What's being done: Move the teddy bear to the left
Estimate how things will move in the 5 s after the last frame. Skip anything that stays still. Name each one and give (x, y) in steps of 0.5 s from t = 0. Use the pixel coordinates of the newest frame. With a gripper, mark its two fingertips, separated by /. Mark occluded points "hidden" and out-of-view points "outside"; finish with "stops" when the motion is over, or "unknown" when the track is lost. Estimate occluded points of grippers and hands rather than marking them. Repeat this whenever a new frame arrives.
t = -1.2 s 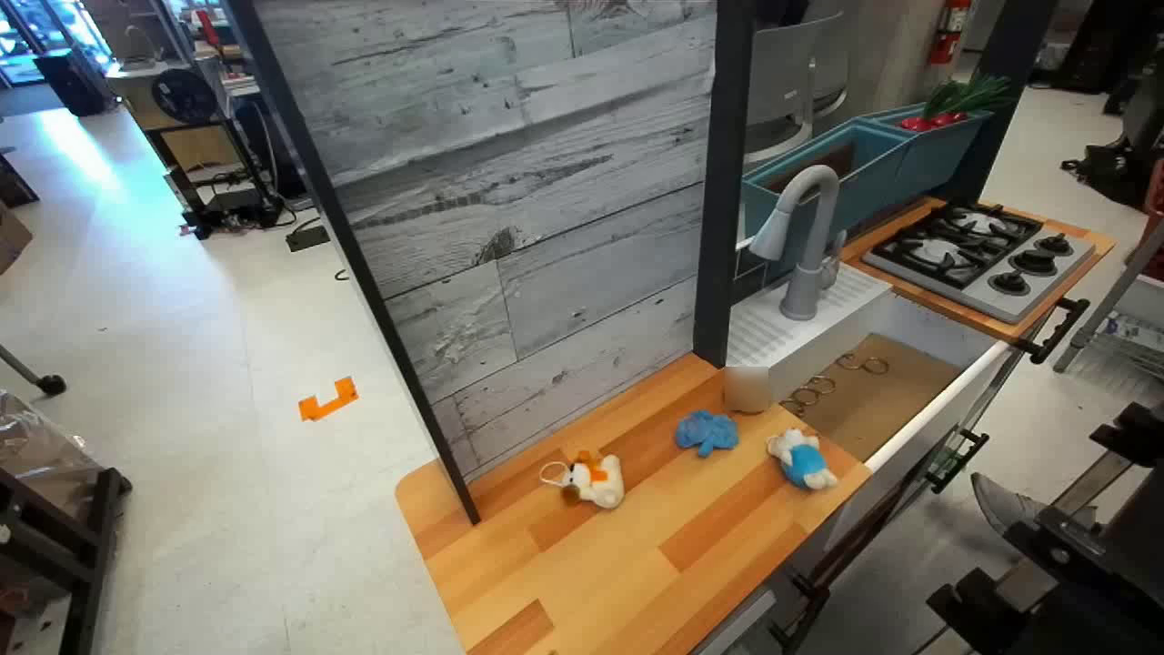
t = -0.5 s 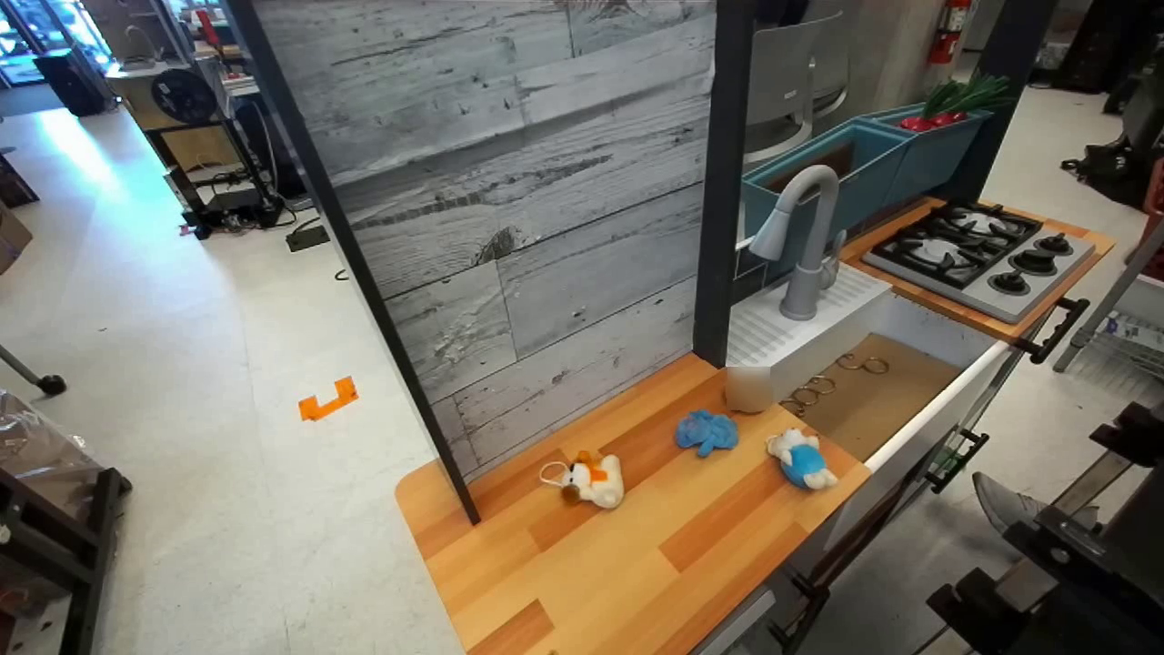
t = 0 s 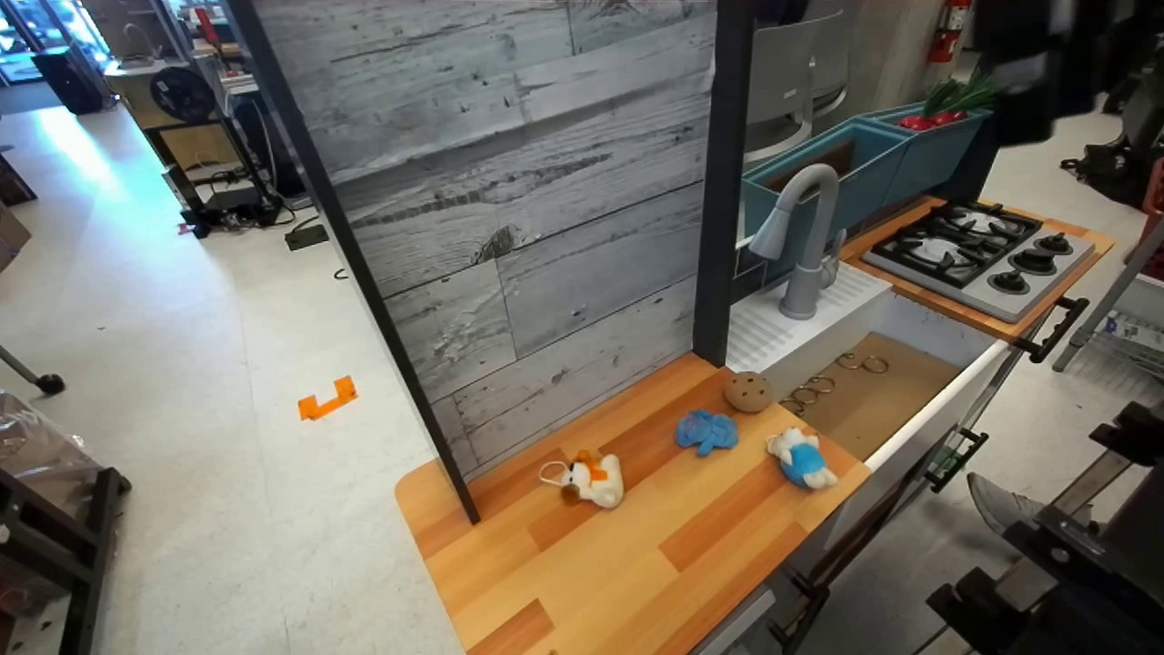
blue plush teddy bear: (706, 433) (706, 433) (706, 433) (706, 433) (706, 434) (707, 440) (697, 485) (686, 533) (675, 580) stops
gripper: (1072, 117)/(1029, 144) (842, 267)/(793, 329) (753, 332)/(710, 399) (697, 383)/(658, 447) (708, 398)/(673, 462) (706, 417)/(684, 460) (699, 435)/(692, 447) (641, 485)/(635, 498) (661, 564)/(654, 579) (663, 555)/(648, 587) (666, 522)/(630, 603)

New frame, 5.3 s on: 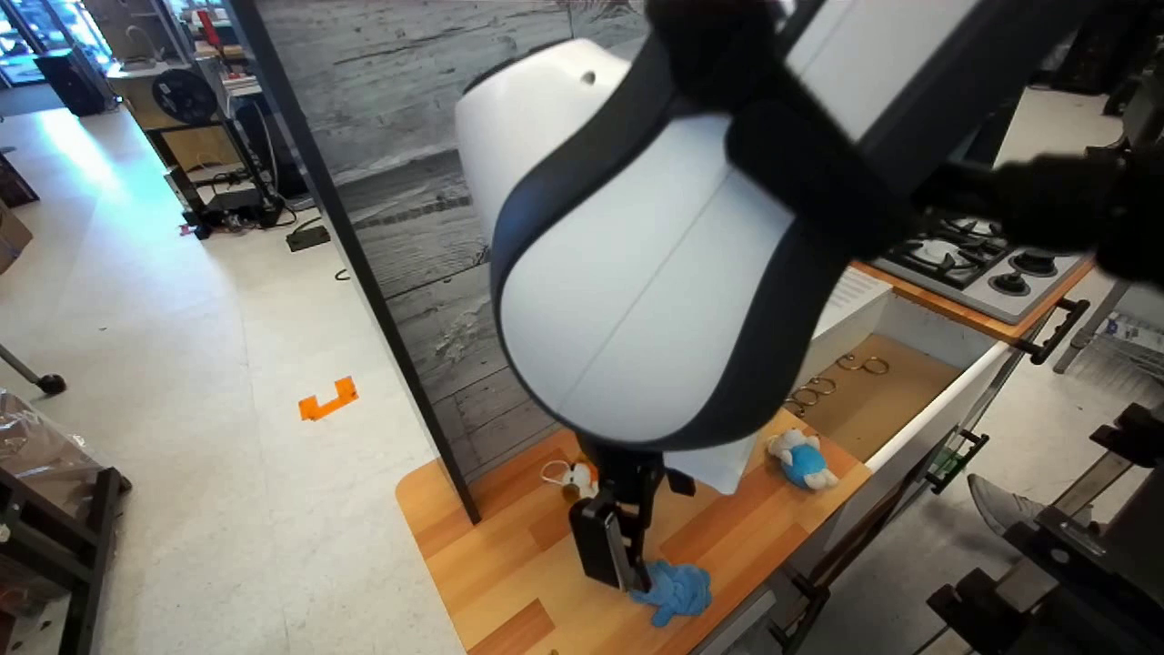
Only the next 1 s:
gripper: (681, 491)/(640, 577) (740, 420)/(694, 492) (806, 372)/(754, 438)

